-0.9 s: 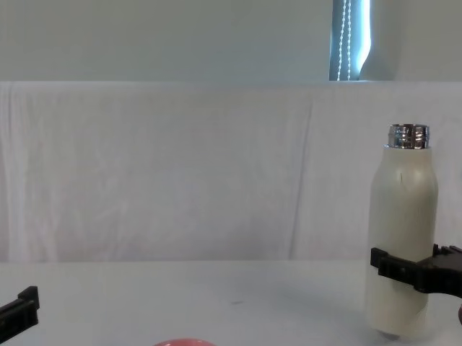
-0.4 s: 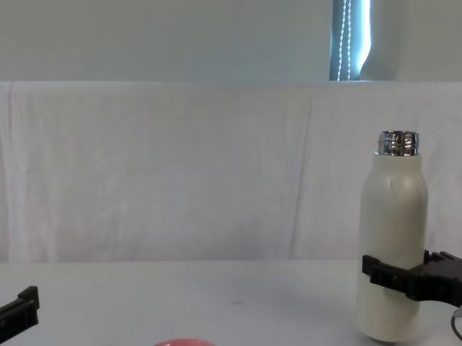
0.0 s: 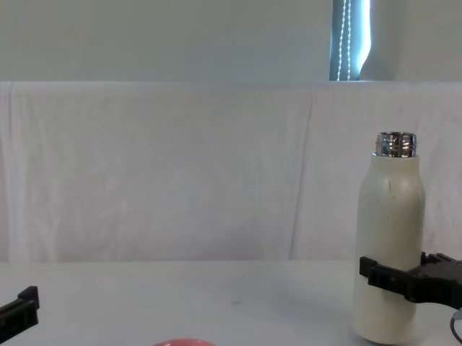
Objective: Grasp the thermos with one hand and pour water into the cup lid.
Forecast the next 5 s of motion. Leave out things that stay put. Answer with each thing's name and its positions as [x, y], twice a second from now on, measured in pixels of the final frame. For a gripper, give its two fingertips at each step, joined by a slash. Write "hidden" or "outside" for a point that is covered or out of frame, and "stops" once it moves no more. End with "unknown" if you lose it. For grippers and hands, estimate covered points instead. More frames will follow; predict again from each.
white thermos: [390, 244] [386, 247] [384, 250] [382, 252] [382, 253] [383, 254] [383, 254] [383, 254] [390, 254] stops
robot's right gripper: [361, 258]/[405, 252] [357, 261]/[401, 255] [356, 265]/[400, 259] [354, 268]/[398, 261] [354, 268]/[398, 261] [353, 267]/[400, 260] [353, 268]/[399, 261] [358, 271]/[404, 262] [376, 276]/[422, 266] [392, 278]/[439, 268] [414, 262]/outside

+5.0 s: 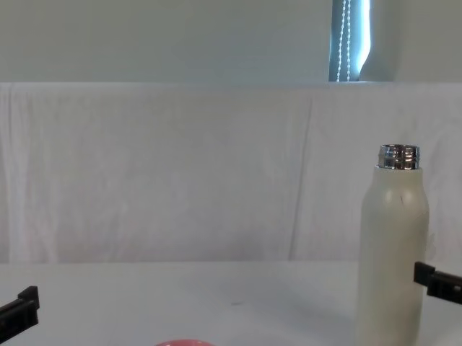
robot's right gripper: [414, 262]/outside [421, 248]/outside [393, 267]/[447, 256] [372, 265]/[426, 255] [375, 261]/[429, 251] stops

